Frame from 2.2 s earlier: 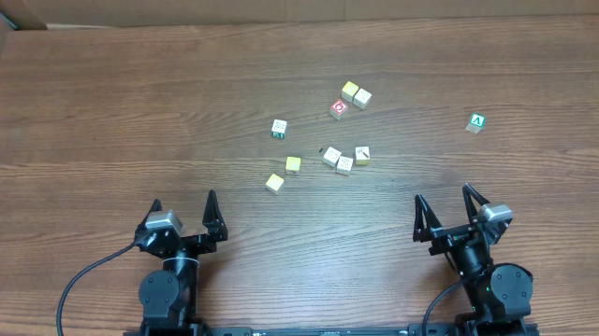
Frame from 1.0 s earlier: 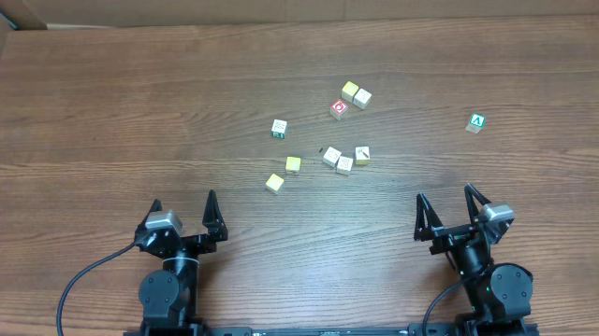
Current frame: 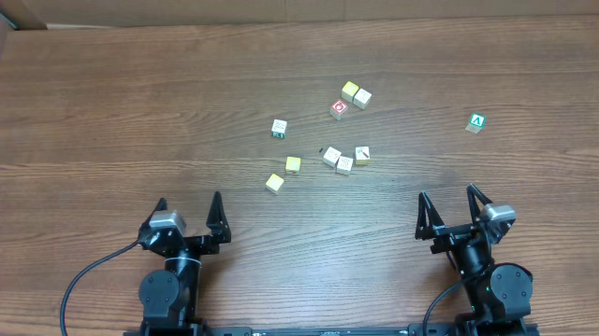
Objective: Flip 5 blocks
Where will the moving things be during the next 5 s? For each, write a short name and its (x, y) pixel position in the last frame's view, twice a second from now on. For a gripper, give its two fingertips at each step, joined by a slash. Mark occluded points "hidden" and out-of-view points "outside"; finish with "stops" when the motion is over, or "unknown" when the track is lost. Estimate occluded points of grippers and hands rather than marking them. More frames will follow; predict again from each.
robot's left gripper: (164, 202)/(209, 195) (168, 194)/(214, 188) (190, 155)/(240, 152) (214, 170)/(260, 166) (216, 170)/(262, 167) (220, 173)/(258, 169) (214, 184)/(260, 179) (214, 185)/(260, 179) (222, 183)/(252, 180) (235, 179)/(265, 178) (251, 172)/(280, 172)
robot's right gripper: (422, 194)/(467, 187) (425, 185)/(469, 183) (392, 189)/(429, 203) (385, 227)/(423, 251) (387, 224)/(426, 247) (392, 225)/(432, 247) (399, 229)/(442, 249) stops

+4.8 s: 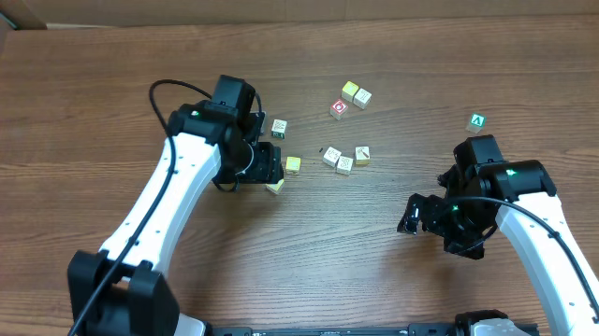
robot's left gripper: (247, 176)/(278, 175) (257, 170)/(281, 171) (261, 180)/(288, 187) (269, 189)/(289, 196) (268, 188)/(280, 192) (272, 186)/(277, 187) (301, 196)/(307, 198) (330, 264)/(336, 265) (331, 269)/(337, 270) (327, 268)/(342, 270) (329, 256)/(338, 257)

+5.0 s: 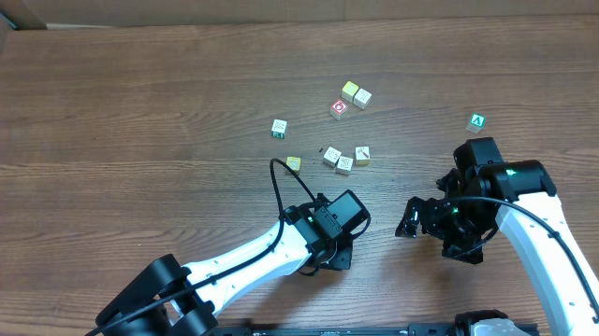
robot's left gripper: (329, 256)/(338, 257) (331, 263)/(332, 264) (331, 263)/(331, 263) (319, 262)/(331, 262) (293, 194)/(319, 196) (278, 160)/(302, 165) (283, 169)/(303, 174) (290, 167)/(299, 169) (284, 170)/(289, 171) (285, 229)/(290, 230) (309, 260)/(313, 261)

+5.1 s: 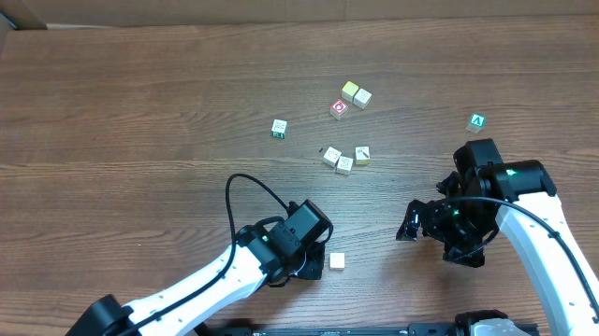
robot's left gripper: (308, 261)/(313, 262) (311, 263)/(316, 264) (313, 265)/(318, 265) (310, 265)/(321, 266) (311, 263)/(325, 264) (312, 261)/(327, 263) (318, 258)/(333, 260) (320, 256)/(335, 258) (301, 175)/(332, 174) (317, 148)/(345, 153) (319, 150)/(345, 159)

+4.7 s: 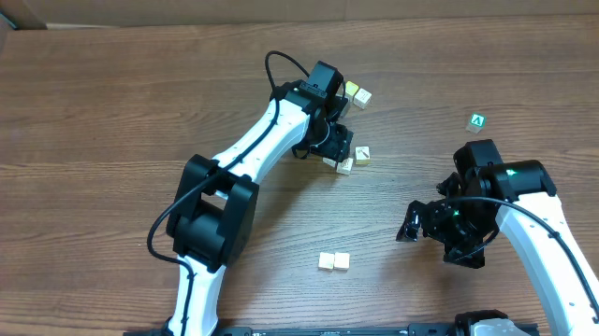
white picture block: (331, 157) (331, 157) (325, 157) (319, 157) (303, 159) hidden hidden hidden hidden hidden (296, 259)
white picture block: (344, 165) (344, 165) (342, 170) (340, 175) stops
robot's left gripper: (320, 148)/(347, 156) (321, 147)/(347, 155) (315, 153)/(338, 156) (315, 159)/(325, 159) (299, 165)/(306, 166) (291, 232)/(297, 232) (297, 275)/(304, 275) (298, 265)/(308, 265) (294, 260)/(307, 259) (296, 257)/(311, 256) (292, 254)/(308, 253)

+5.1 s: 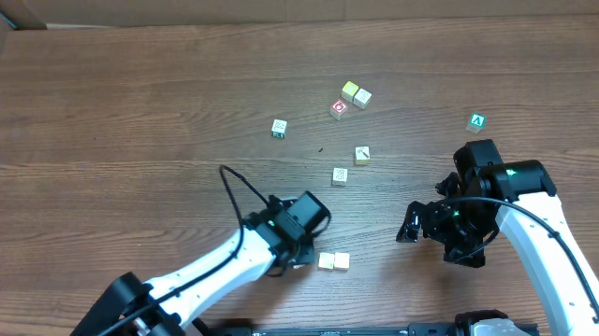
white picture block: (296, 259) (296, 259) (297, 259) (302, 254) (305, 253) (306, 254) (307, 259) (308, 261) (308, 262) (308, 262) (315, 262)
robot's left gripper: (286, 251)/(302, 249) (272, 252)/(273, 252) (279, 262)/(280, 262) (292, 255)/(292, 255) (285, 236)/(285, 236) (300, 242)/(300, 242) (304, 247)/(304, 247) (284, 241)/(284, 241) (280, 264)/(280, 264) (292, 266)/(293, 266) (303, 266)/(303, 266)

